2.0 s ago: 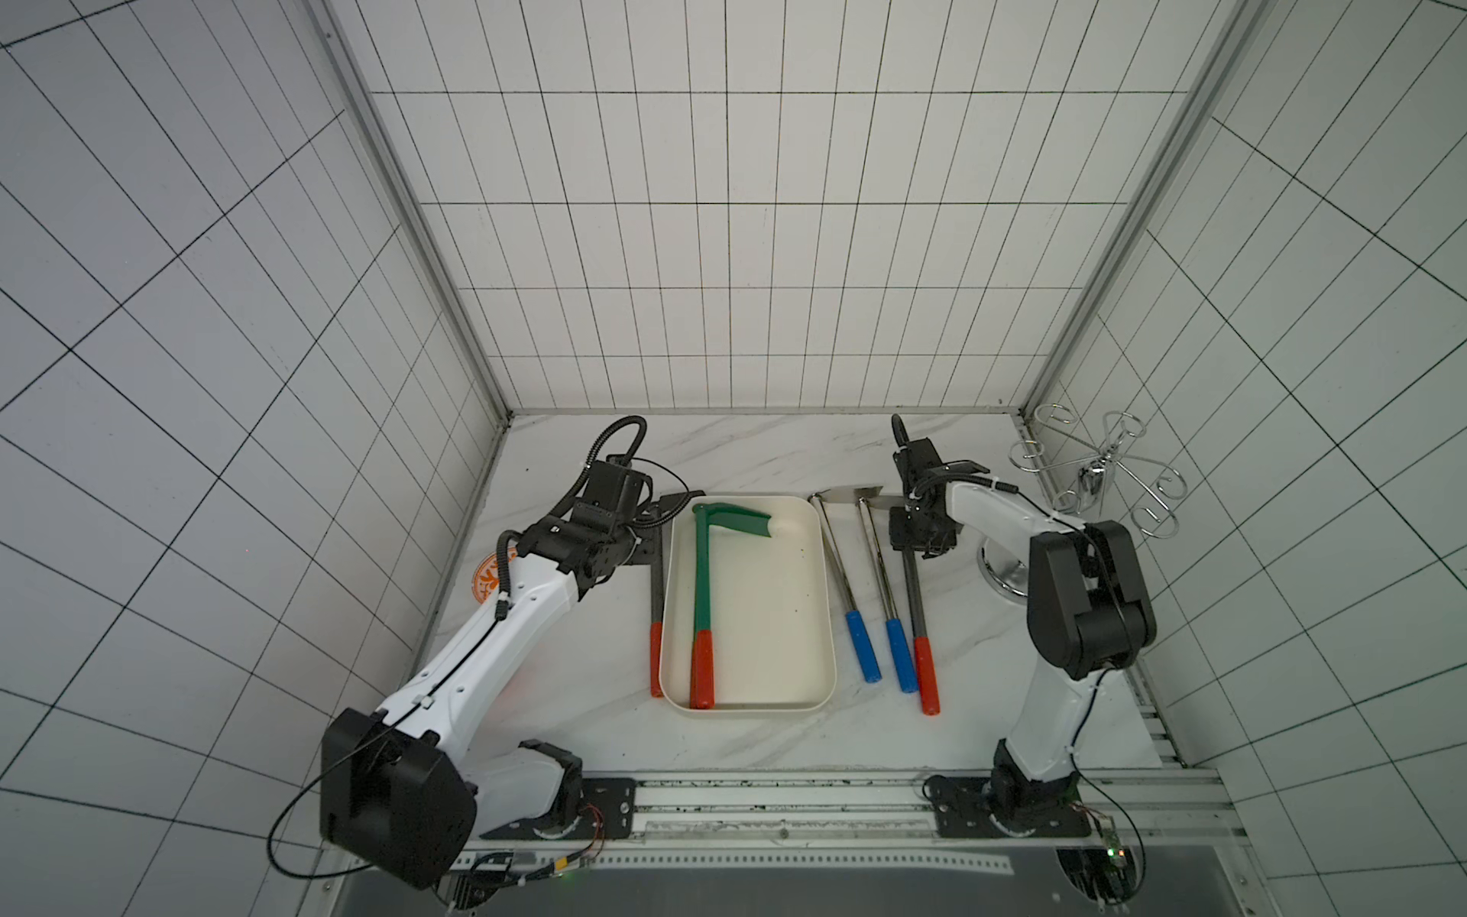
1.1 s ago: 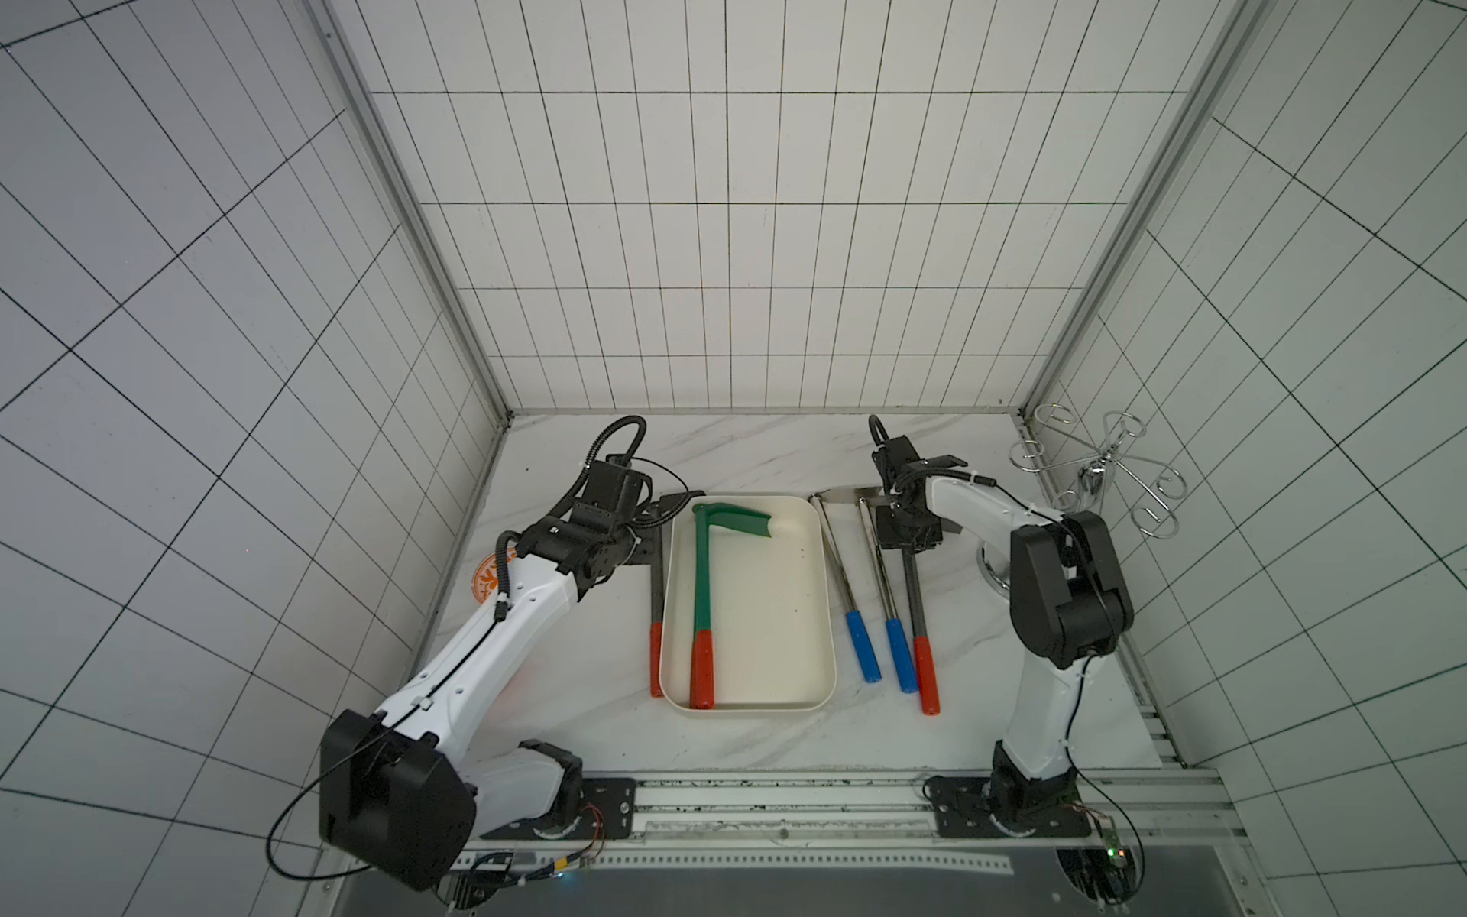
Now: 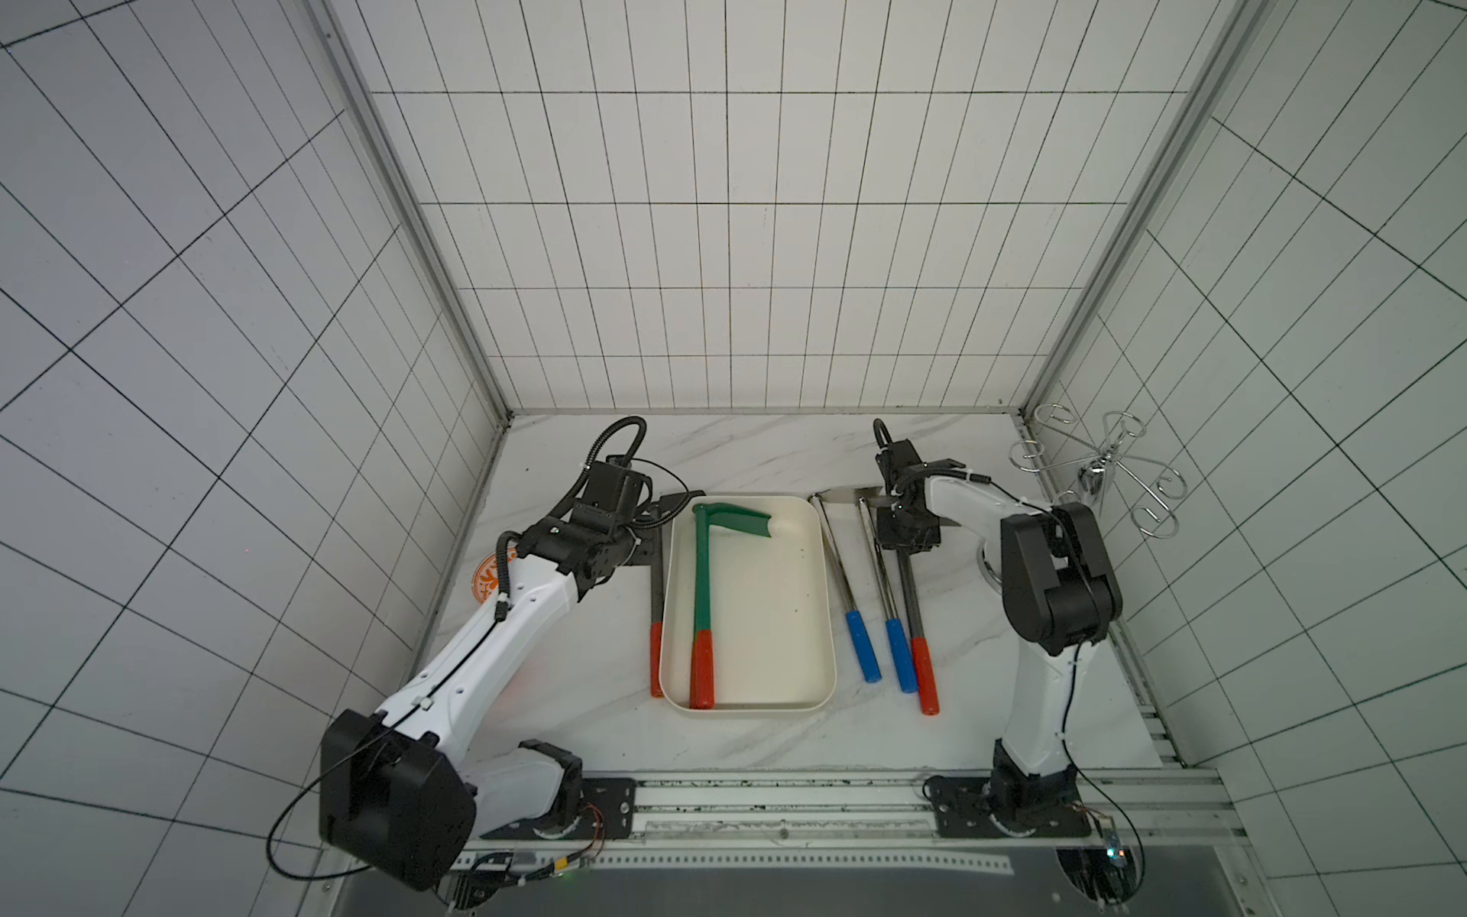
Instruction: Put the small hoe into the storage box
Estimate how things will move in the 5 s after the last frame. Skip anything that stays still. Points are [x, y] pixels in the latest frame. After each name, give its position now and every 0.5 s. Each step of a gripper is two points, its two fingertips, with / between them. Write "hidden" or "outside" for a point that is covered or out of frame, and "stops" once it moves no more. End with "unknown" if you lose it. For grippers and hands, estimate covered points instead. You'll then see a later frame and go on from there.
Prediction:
grey hoe with red grip: [917, 601] [913, 601] [915, 603] [917, 605] [903, 605] [825, 569] [762, 582] [742, 575] [731, 575] stops
robot's right gripper: [889, 542]/[908, 544] [892, 543]/[904, 543] [893, 544]/[904, 544] [898, 542]/[909, 542] [878, 533]/[889, 534] [802, 489]/[813, 491] [740, 509]/[751, 510] [721, 508]/[731, 510] [712, 507]/[722, 510] stops

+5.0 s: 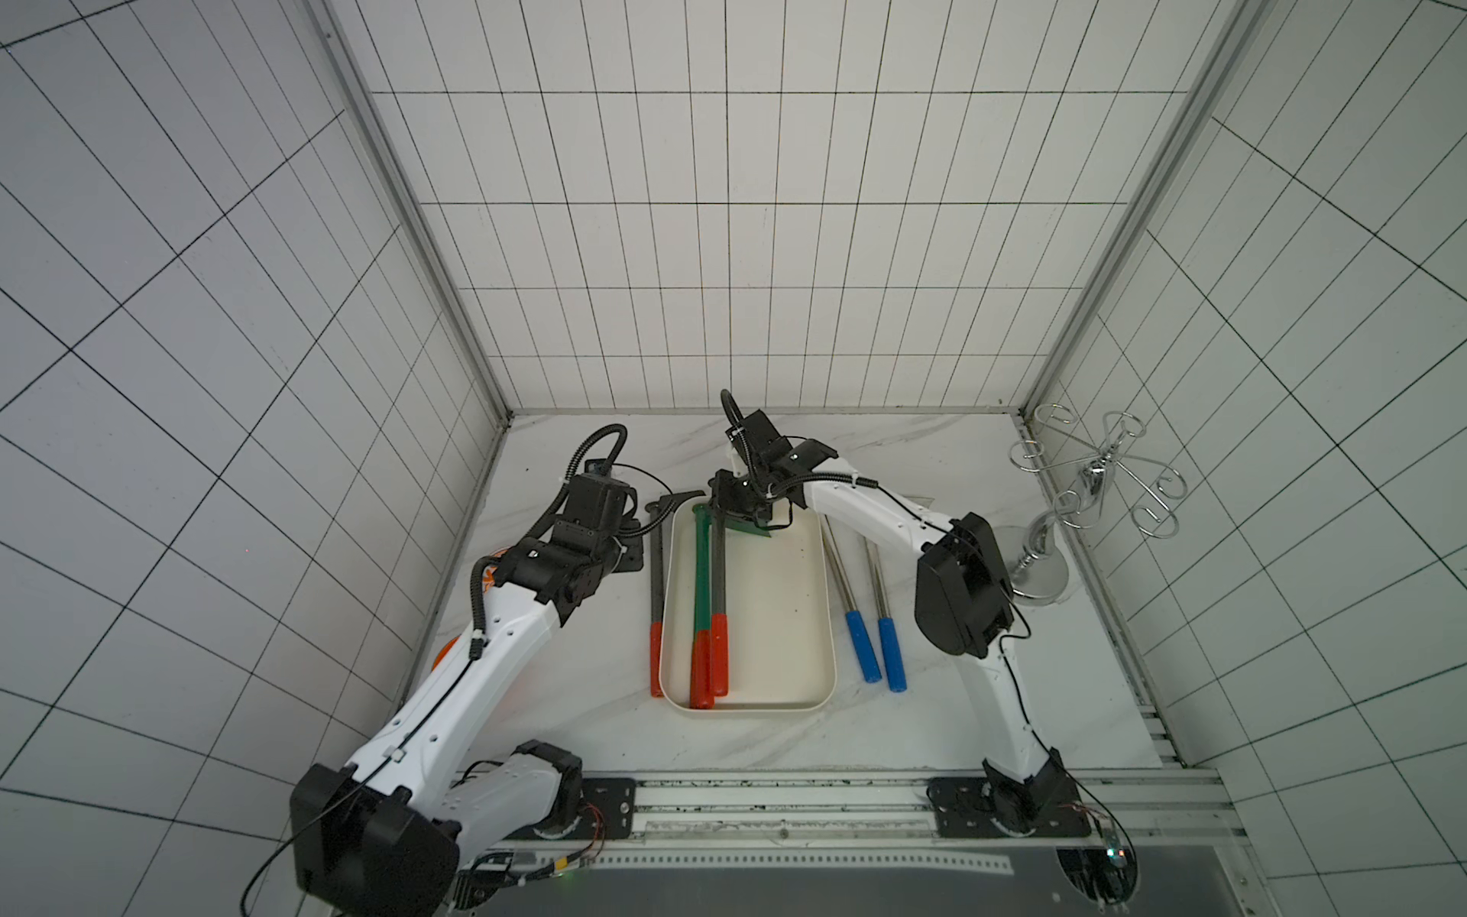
robot's left gripper: [603, 538]/[633, 536] [603, 540]/[633, 537] [603, 539]/[633, 537] [603, 539]/[633, 537] [603, 540]/[633, 537] [603, 540]/[633, 538] [603, 541]/[633, 538] [603, 542]/[632, 540] [627, 564]/[653, 562] [654, 570]/[675, 567] [666, 563]/[679, 562]

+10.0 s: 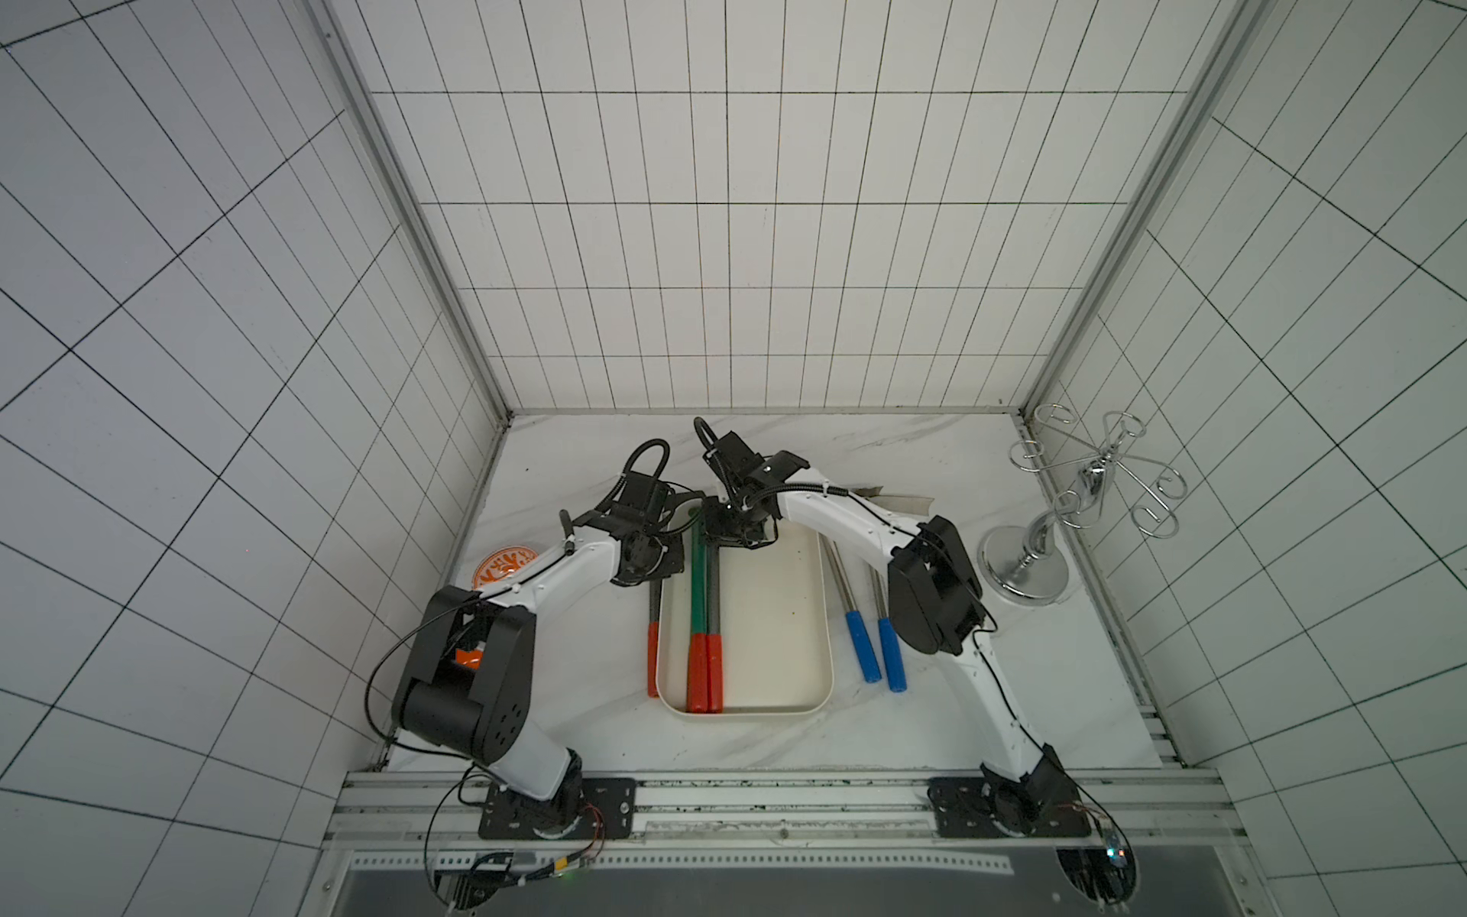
robot's left gripper: [669, 564]/[671, 564] [669, 564]/[671, 564] [670, 564]/[672, 564] [660, 523]/[679, 519] [619, 519]/[641, 515] [626, 553]/[653, 547] [632, 559]/[660, 553] [639, 561]/[663, 556] [643, 557]/[659, 554] [631, 555]/[642, 553] [622, 486]/[636, 484]
robot's right gripper: [698, 535]/[714, 538] [723, 485]/[745, 490] [781, 494]/[804, 500] [798, 511]/[822, 516] [808, 520]/[832, 526] [812, 531]/[836, 536] stops

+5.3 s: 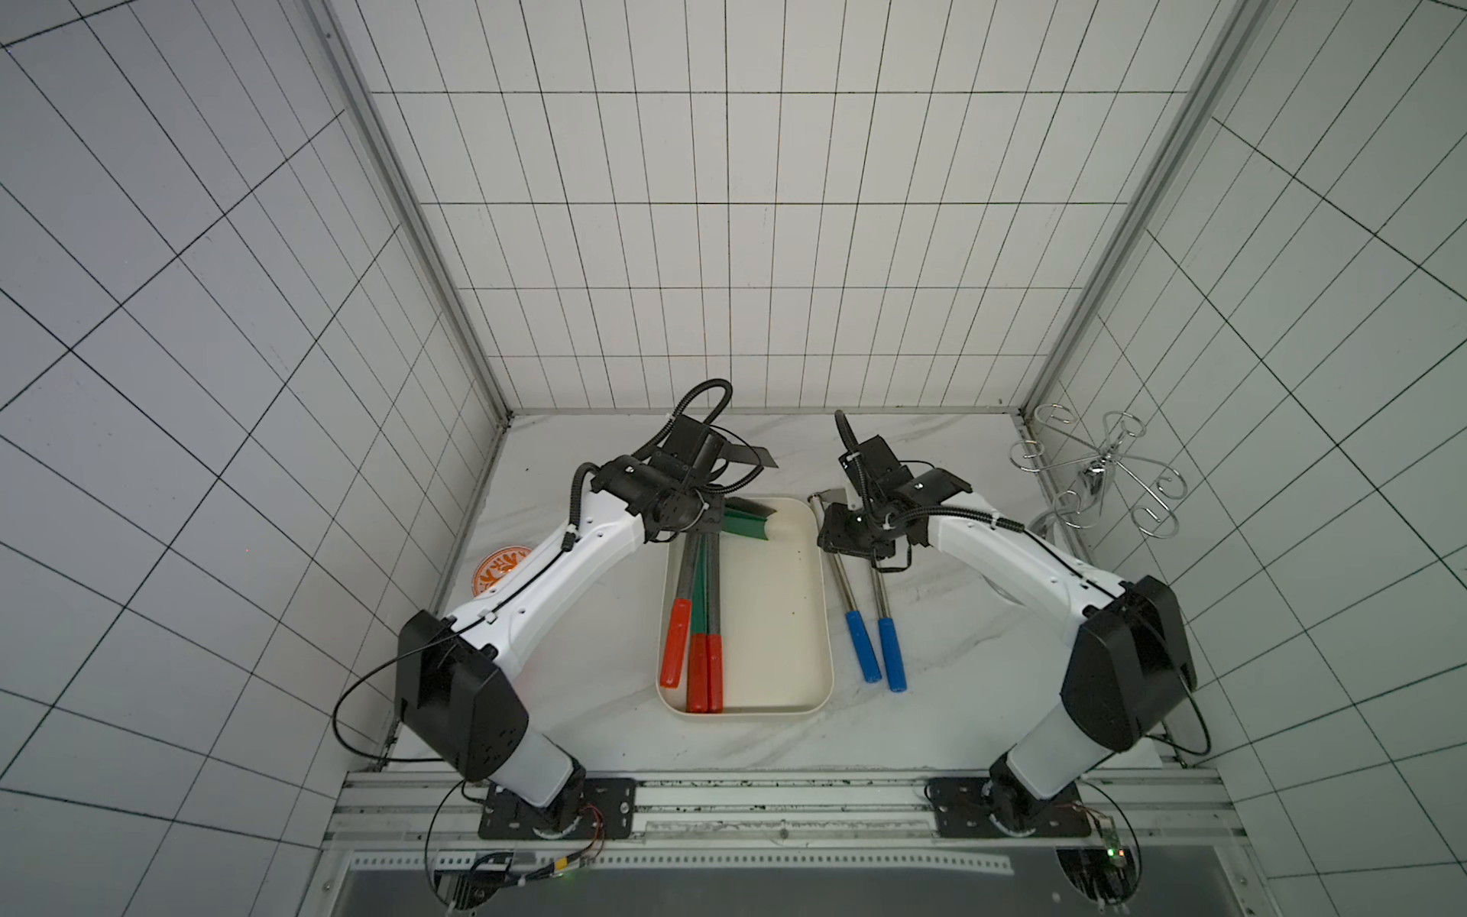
grey pointed hoe with red grip: [697, 557] [717, 577] [722, 587] stops
robot's left gripper: [692, 511]/[706, 512] [724, 540]/[737, 543] [721, 541]/[734, 543] [718, 542]/[731, 544] [714, 557]/[727, 558] stops

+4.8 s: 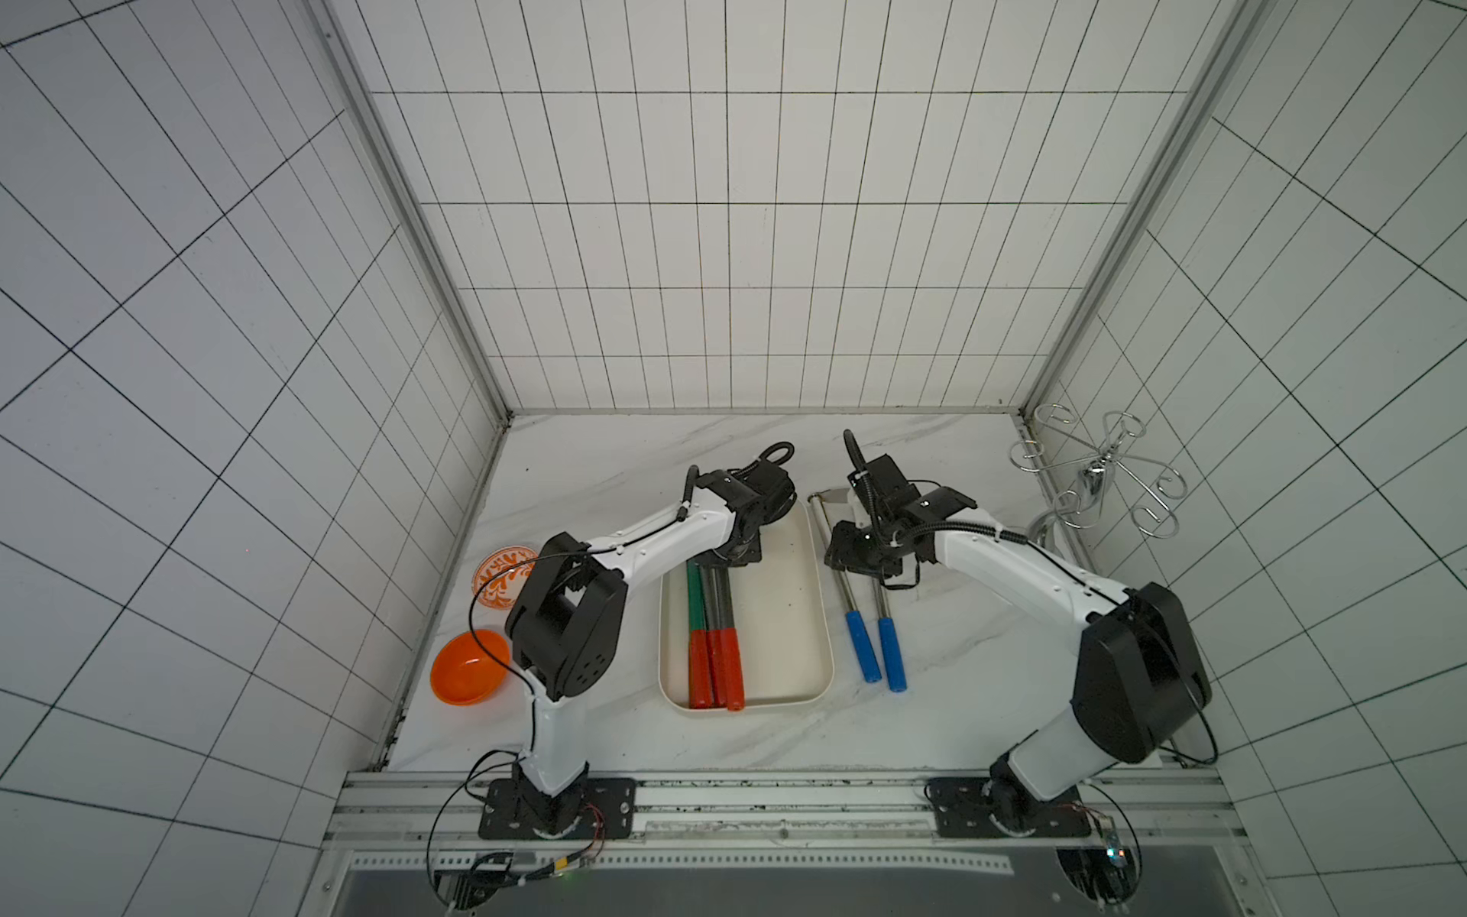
robot's left gripper: [713, 555]/[725, 555] [709, 548]/[728, 546] [709, 547]/[729, 545] [703, 527]/[729, 524] [636, 496]/[665, 489] [604, 531]/[634, 525] [622, 542]/[649, 537] stops
robot's right gripper: [823, 558]/[847, 563] [823, 558]/[847, 563] [823, 558]/[847, 563] [823, 558]/[847, 563] [826, 560]/[851, 565] [852, 555]/[878, 561] [862, 541]/[890, 546] [863, 536]/[890, 539] stops

